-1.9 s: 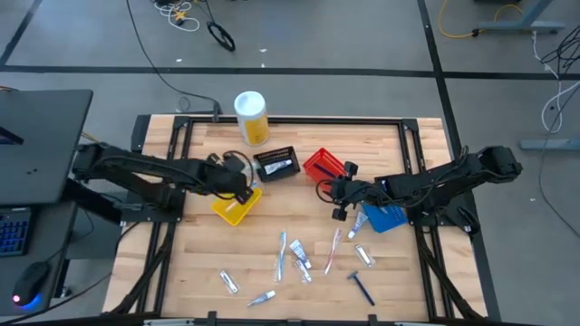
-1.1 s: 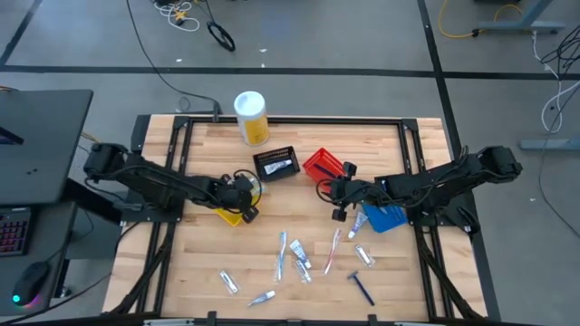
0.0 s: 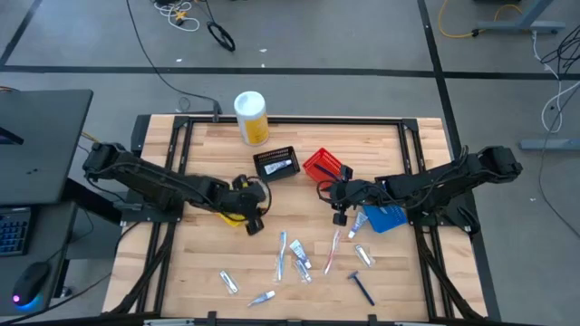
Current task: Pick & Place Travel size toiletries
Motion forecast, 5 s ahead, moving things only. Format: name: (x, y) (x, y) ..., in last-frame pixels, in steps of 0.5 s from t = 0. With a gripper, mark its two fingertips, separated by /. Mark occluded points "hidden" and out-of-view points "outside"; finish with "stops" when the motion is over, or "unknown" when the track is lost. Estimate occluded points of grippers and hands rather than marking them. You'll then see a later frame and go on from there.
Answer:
small white toothpaste tube: (262, 298) (262, 298) (262, 298) hidden (262, 298) (263, 299) (269, 277) hidden hidden hidden hidden
robot's left gripper: (265, 202)/(268, 210) (274, 237)/(274, 247) (283, 276)/(282, 287) (263, 299)/(264, 309) (251, 300)/(254, 310) (250, 302)/(251, 305) (260, 274)/(260, 274) (268, 205)/(268, 205) (270, 161)/(270, 162) (272, 165)/(272, 166) (270, 163)/(272, 168)
robot's right gripper: (320, 197)/(321, 191) (319, 197)/(320, 190) (318, 197)/(319, 191) (319, 219)/(320, 213) (320, 232)/(320, 226) (318, 230)/(318, 224) (318, 230)/(318, 224) (318, 230)/(318, 224) (317, 225)/(317, 218) (315, 209)/(315, 203) (318, 202)/(319, 197)

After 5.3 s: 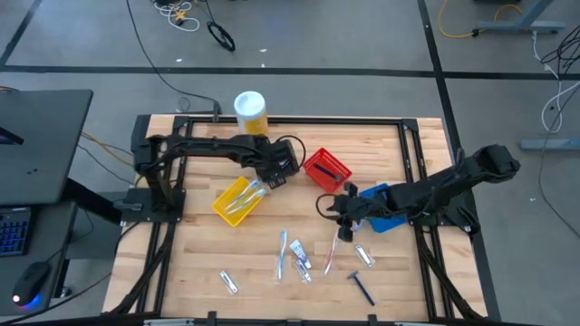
dark blue razor: (361, 287) (361, 287) (361, 287) (361, 287) (361, 287) (350, 251) hidden hidden hidden (321, 177) (321, 177)
robot's left gripper: (273, 161)/(276, 167) (273, 163)/(277, 169) (272, 164)/(276, 170) (271, 162)/(276, 168) (271, 162)/(275, 167) (253, 151)/(257, 157) (250, 150)/(254, 156) stops
robot's right gripper: (326, 216)/(327, 210) (359, 259)/(360, 253) (375, 296)/(377, 290) (364, 293)/(367, 287) (365, 285)/(367, 280) (349, 272)/(350, 270) (337, 171)/(338, 169) (327, 167)/(328, 166) (329, 173)/(331, 171) (325, 186)/(327, 183) (345, 231)/(346, 227)

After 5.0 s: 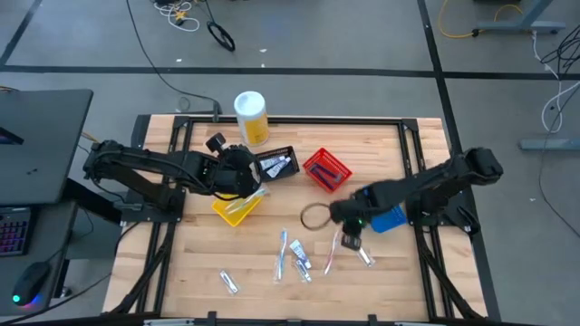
robot's left gripper: (247, 151)/(251, 157) (245, 153)/(249, 159) (245, 153)/(250, 159) (245, 153)/(250, 159) (245, 151)/(249, 157) (245, 151)/(249, 157) (247, 152)/(252, 157) (251, 152)/(255, 157) (251, 154)/(256, 160) (253, 157)/(257, 163) (258, 164)/(263, 170)
robot's right gripper: (345, 231)/(346, 227) (365, 248)/(367, 245) (361, 250)/(363, 247) (361, 247)/(363, 244) (361, 247)/(363, 244) (360, 254)/(364, 249) (357, 254)/(362, 248) (357, 250)/(358, 248) (378, 200)/(380, 198) (380, 211)/(384, 207) (347, 203)/(350, 196)

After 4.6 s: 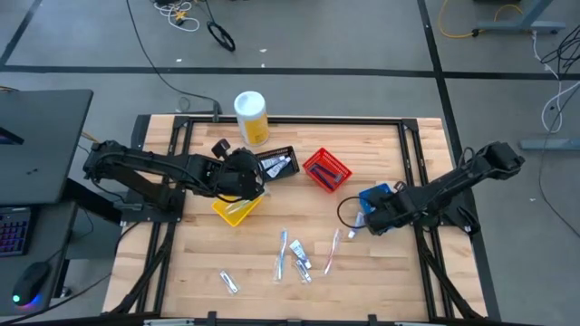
wrapped blue toothbrush: (281, 255) (281, 255) (281, 255) (281, 255) (281, 255) (274, 248) (256, 222) (252, 214) (248, 206) (245, 199) (245, 199)
robot's left gripper: (252, 157)/(257, 163) (262, 170)/(266, 175) (274, 199)/(278, 204) (273, 229)/(277, 234) (282, 244)/(286, 249) (273, 240)/(276, 244) (268, 220)/(269, 222) (260, 182)/(262, 184) (249, 190)/(251, 193) (249, 191)/(254, 200) (283, 210)/(285, 222)
robot's right gripper: (380, 209)/(384, 204) (338, 206)/(340, 199) (322, 196)/(324, 188) (321, 182)/(323, 175) (320, 174)/(323, 167) (317, 167)/(320, 160) (318, 164)/(321, 157) (316, 169)/(319, 162) stops

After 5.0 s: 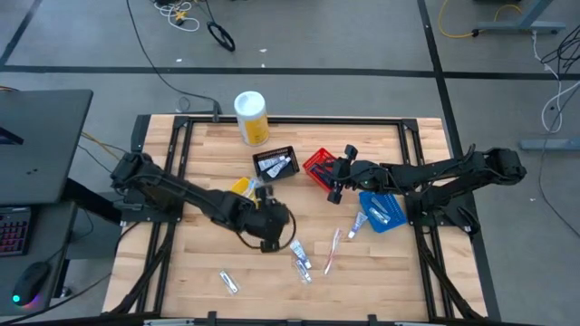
white and blue toothpaste tube: (300, 254) (300, 254) (300, 254) (300, 254) (300, 252) (301, 247) (302, 242) (291, 215) (279, 188) (273, 173) (274, 174)
robot's left gripper: (283, 210)/(285, 222) (301, 227)/(300, 240) (303, 249)/(298, 261) (304, 245)/(297, 257) (304, 246)/(297, 258) (300, 243)/(294, 253) (298, 238)/(296, 244) (289, 189)/(289, 195) (276, 159)/(278, 165) (268, 160)/(270, 166) (268, 155)/(272, 166)
robot's right gripper: (319, 172)/(321, 165) (317, 180)/(319, 174) (324, 197)/(327, 190) (324, 199)/(326, 192) (324, 202)/(326, 195) (336, 222)/(337, 215) stops

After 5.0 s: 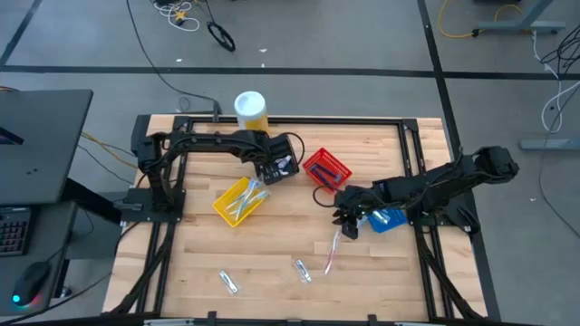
wrapped silver nail clipper: (229, 282) (229, 282) (229, 282) (229, 282) (229, 282) hidden hidden (278, 217) (300, 199) (304, 192) (306, 189)
robot's left gripper: (268, 155)/(272, 166) (283, 162)/(286, 174) (278, 197)/(282, 209) (263, 230)/(265, 243) (230, 261)/(228, 273) (226, 267)/(222, 277) (236, 265)/(235, 269) (273, 216)/(274, 220) (295, 198)/(296, 201) (298, 189)/(300, 194) (303, 186)/(304, 190)
robot's right gripper: (333, 223)/(334, 217) (337, 226)/(337, 220) (334, 226)/(334, 219) (328, 223)/(327, 216) (318, 212)/(317, 204) (316, 206)/(316, 199) (316, 206)/(316, 199) (315, 206)/(315, 198) (315, 205)/(314, 197) (311, 198)/(311, 191) (311, 192)/(312, 187)

